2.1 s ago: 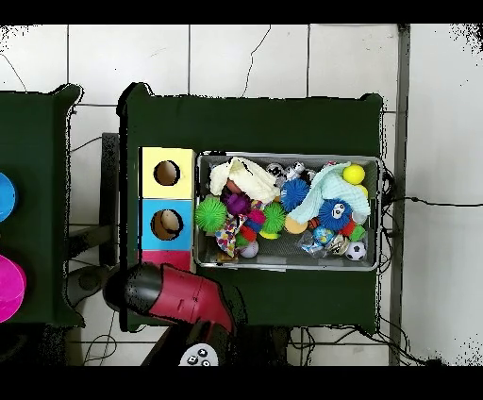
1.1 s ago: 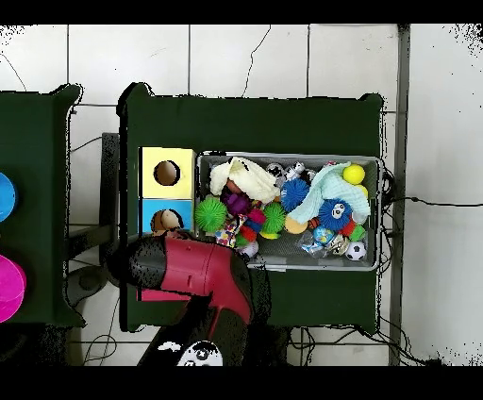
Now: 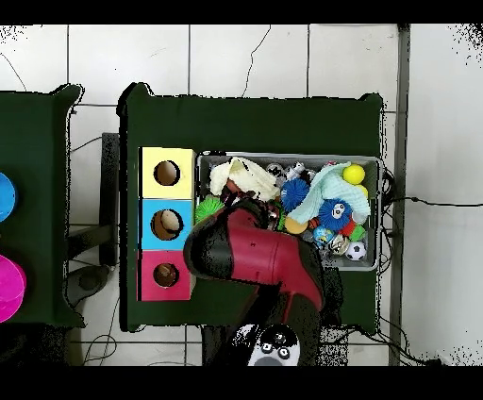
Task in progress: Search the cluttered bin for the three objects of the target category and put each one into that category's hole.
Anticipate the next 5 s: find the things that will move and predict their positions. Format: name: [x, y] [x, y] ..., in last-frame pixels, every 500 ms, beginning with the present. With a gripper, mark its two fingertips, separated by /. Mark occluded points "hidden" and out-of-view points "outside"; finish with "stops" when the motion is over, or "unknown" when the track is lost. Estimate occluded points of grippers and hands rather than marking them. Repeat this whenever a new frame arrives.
robot gripper: [230, 219]/[257, 222] [272, 204]/[299, 207] [299, 194]/[326, 197] [300, 186]/[327, 188] [295, 182]/[322, 184] [300, 186]/[327, 188] [307, 189]/[334, 191] [309, 195]/[337, 197] [311, 197]/[335, 199] [315, 197]/[330, 199] [320, 197]/[327, 199]

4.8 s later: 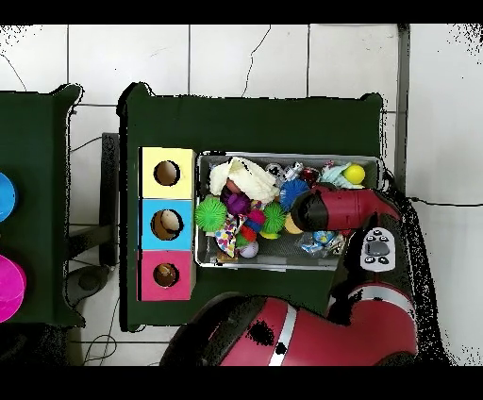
light blue cloth: [334, 191] [334, 191] [330, 190] [314, 193] [294, 197] [269, 202] [250, 203] [257, 211] [273, 214] [282, 217] [282, 218]
polka-dot cloth: [329, 180] [328, 180] [322, 181] [310, 184] [296, 189] [281, 193] [270, 194] [278, 197] [296, 190] [305, 186] [305, 186]
blue spiky ball: [294, 195] [294, 195] [291, 196] [282, 198] [273, 201] hidden hidden hidden [280, 200] stops
robot gripper: [319, 197]/[327, 198] [321, 198]/[327, 200] [314, 201]/[320, 203] [299, 205]/[305, 207] [280, 209]/[286, 211] [259, 213]/[265, 214] [243, 215]/[250, 216] [240, 219]/[258, 222] [243, 221]/[268, 224] [251, 223]/[278, 226] [265, 224]/[292, 227]

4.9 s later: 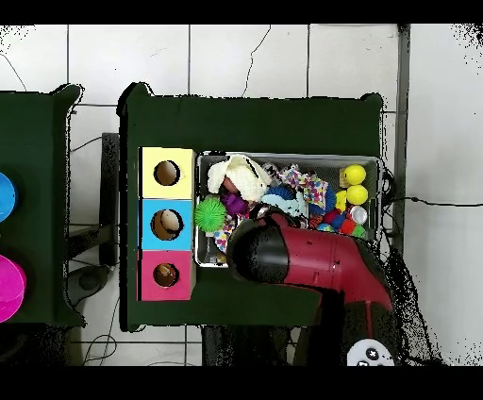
light blue cloth: [282, 218] [281, 219] [280, 219] [280, 220] [280, 220] [280, 220] [279, 220] [279, 220] [278, 220] [276, 220] [271, 222]
robot gripper: [263, 223]/[291, 226] [276, 225]/[303, 228] [288, 224]/[315, 227] [296, 223]/[323, 226] [298, 222]/[325, 225] [297, 223]/[323, 227] [297, 227]/[321, 231] [296, 229]/[320, 235] [295, 228]/[318, 235] [293, 225]/[314, 233] [290, 225]/[306, 233]

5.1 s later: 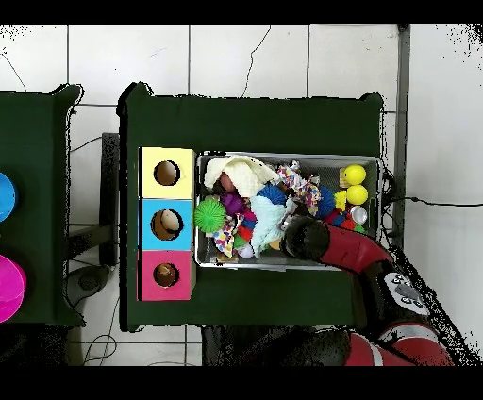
round wooden block: [277, 240] [270, 245] [269, 247] hidden hidden hidden hidden hidden hidden [275, 245] [275, 245]
robot gripper: [289, 226]/[303, 233] [287, 232]/[296, 236] [284, 233]/[291, 237] [277, 233]/[284, 236] [272, 233]/[280, 236] [271, 232]/[278, 235] [267, 227]/[275, 230] [254, 228]/[261, 231] [225, 237]/[232, 241] [202, 247]/[210, 251] [195, 253]/[202, 258]

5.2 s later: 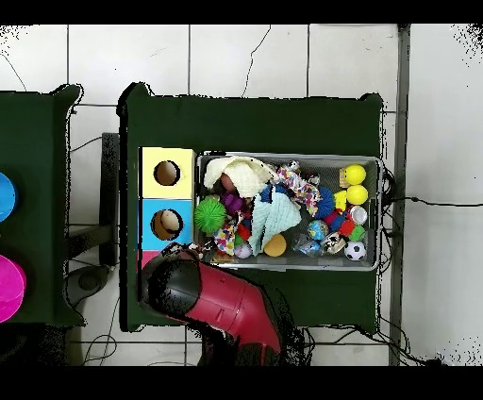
brown toy animal figure: [199, 252] [191, 260] [180, 270] [174, 275] [173, 274] [172, 274] [171, 272] stops
robot gripper: [192, 255]/[200, 260] [185, 263]/[192, 267] [173, 273]/[181, 277] [166, 277]/[174, 282] [166, 277]/[173, 281] [164, 277]/[172, 281] [162, 275]/[170, 280] [163, 275]/[170, 280] [164, 275]/[171, 279] stops

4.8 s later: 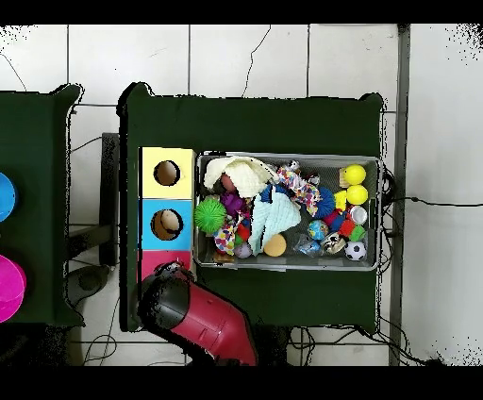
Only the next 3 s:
robot gripper: [168, 273]/[175, 278] [165, 273]/[172, 278] [162, 272]/[170, 277] [163, 273]/[170, 277] [160, 276]/[170, 281] [152, 278]/[172, 287] [140, 286]/[165, 295]

